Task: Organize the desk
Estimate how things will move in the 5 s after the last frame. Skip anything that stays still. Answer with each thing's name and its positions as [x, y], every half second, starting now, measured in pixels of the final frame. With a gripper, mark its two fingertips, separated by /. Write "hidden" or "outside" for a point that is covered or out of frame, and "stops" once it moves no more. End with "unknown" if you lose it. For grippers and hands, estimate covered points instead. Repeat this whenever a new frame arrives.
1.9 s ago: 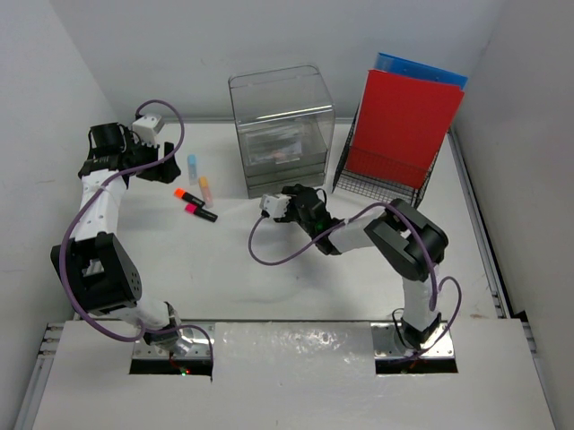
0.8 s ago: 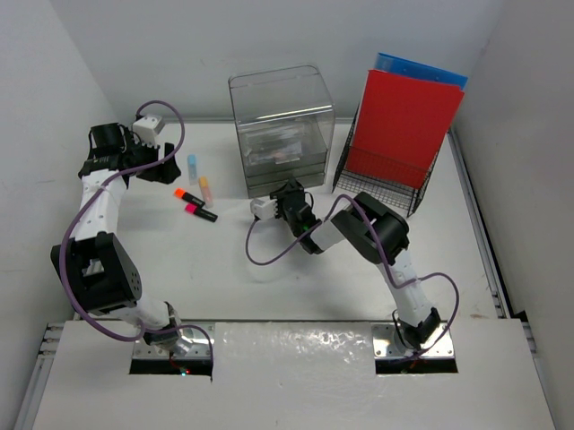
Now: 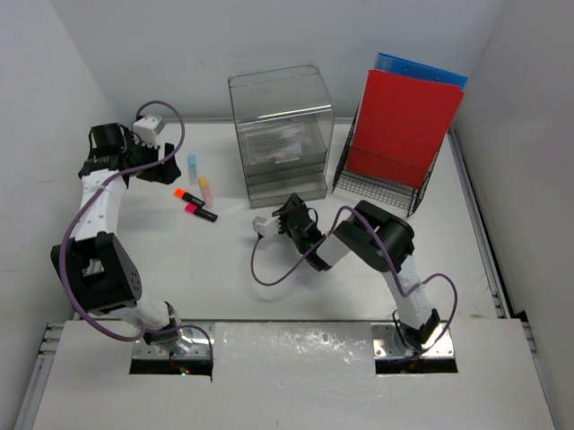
light blue highlighter: [192, 168] [192, 168] [192, 168] hidden hidden [192, 168] [192, 168] [191, 169] hidden hidden [283, 207]
smoky clear plastic drawer: [285, 180] [288, 200] stops
robot's left gripper: [158, 166]/[180, 172] [159, 168]/[181, 174] [160, 169]/[181, 175] [170, 170]/[191, 176] [177, 175]/[198, 178] [179, 159]/[196, 158] [188, 167]/[194, 166] [190, 166]/[195, 166] [219, 202]/[224, 206] [278, 195]/[280, 201] [286, 184]/[294, 198]
robot's right gripper: [292, 196]/[292, 195] [295, 220]/[295, 219] [296, 215]/[295, 214] [298, 215]/[297, 207] [293, 215]/[301, 194] [292, 216]/[308, 193] [293, 217]/[309, 195] [307, 202]/[329, 184] [322, 196]/[348, 183] [329, 196]/[358, 185] [337, 194]/[367, 184]

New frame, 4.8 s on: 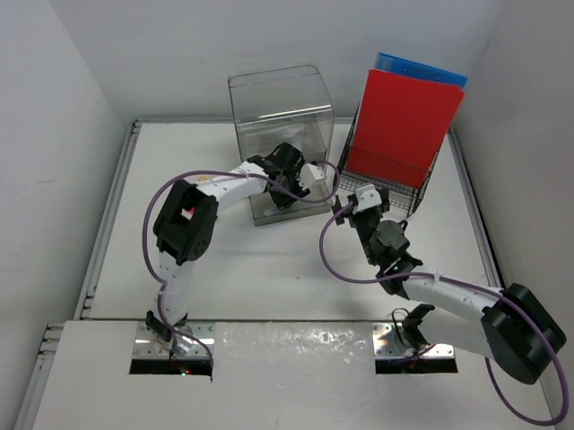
pastel orange highlighter: [205, 191] hidden [205, 191] [206, 191] [209, 191] [206, 183] [193, 161] [210, 151] [245, 175] [275, 198] [268, 197]
robot's left gripper: [284, 197]/[288, 206] [285, 170]/[294, 185] [182, 147]/[198, 159] [191, 183]/[207, 182] [206, 185]/[221, 186] [217, 183]/[223, 183] [194, 168]/[199, 167] [247, 152]/[252, 156] [295, 190]/[299, 195] [285, 169]/[294, 180] [179, 156]/[196, 163]
robot's right gripper: [336, 194]/[366, 184] [335, 196]/[364, 185] [335, 195]/[365, 185] [336, 194]/[366, 184] [335, 197]/[364, 187] [335, 198]/[364, 187] [336, 196]/[367, 186] [348, 192]/[380, 185] [382, 192]/[416, 194] [377, 195]/[410, 195] [372, 195]/[405, 194]

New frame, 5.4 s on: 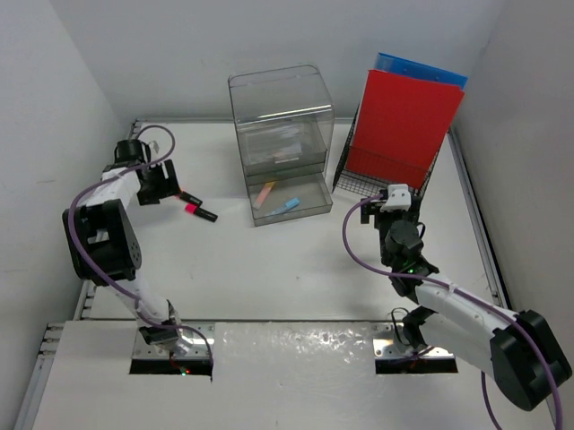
black highlighter with orange cap: [187, 197] [190, 196] [195, 189] [193, 166] [224, 162] [293, 190] [304, 198] stops
black highlighter with pink cap: [201, 212] [201, 212] [200, 215] [200, 215] hidden hidden hidden hidden [200, 215] [200, 215] [198, 226]
robot's left gripper: [160, 201]/[181, 195] [178, 195]/[205, 187] [193, 186]/[198, 184] [198, 176]/[204, 174] [235, 100]/[243, 103] [311, 185]/[315, 191] [301, 172]/[311, 189] [245, 139]/[262, 164] [184, 200]/[203, 219] [195, 206]/[208, 224] [203, 218]/[206, 223]
robot's right gripper: [369, 196]/[402, 194] [368, 198]/[400, 196] [367, 199]/[399, 197] [369, 197]/[402, 195] [370, 196]/[403, 195] [385, 193]/[420, 195] [384, 196]/[419, 198] [380, 197]/[414, 198] stops

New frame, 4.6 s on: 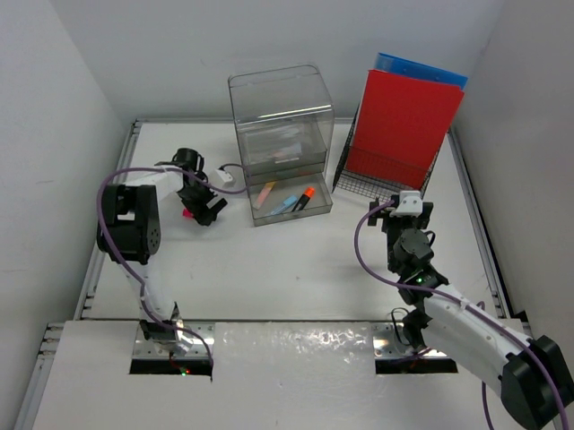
light blue highlighter: [284, 205] [284, 205] [284, 205] [285, 204] [286, 202] [286, 202] [286, 199] [284, 185] hidden hidden hidden
pastel orange highlighter: [264, 195] [264, 195] [264, 195] [264, 193] [264, 192] [264, 192] [264, 190] [263, 179] hidden hidden hidden
black highlighter with orange cap: [304, 199] [304, 199] [304, 199] [305, 197] [305, 195] [305, 195] [304, 193] [301, 180] hidden hidden hidden
black highlighter with pink cap: [200, 215] [198, 227] [254, 201] [286, 187] [291, 185] [291, 185] [290, 184] [288, 174] hidden hidden hidden
smoky clear plastic drawer: [290, 197] [290, 197] [290, 197] [290, 195] [291, 193] [291, 193] [290, 191] [287, 176] [284, 168] stops
robot's left gripper: [195, 205]/[209, 224] [202, 221]/[206, 226] [254, 209]/[256, 217] [288, 182]/[293, 192] [283, 161]/[299, 186] [249, 97]/[276, 121] [228, 78]/[259, 96] [230, 75]/[260, 94] [232, 74]/[261, 95] [228, 77]/[258, 98] [193, 81]/[229, 101]
robot's right gripper: [377, 197]/[411, 197] [378, 197]/[412, 197] [376, 198]/[410, 198] [380, 197]/[414, 197] [354, 209]/[386, 199] [333, 217]/[334, 217] [311, 210]/[311, 210] [294, 188]/[295, 188] [290, 178]/[291, 178] [295, 186]/[296, 186] [323, 192]/[355, 183]

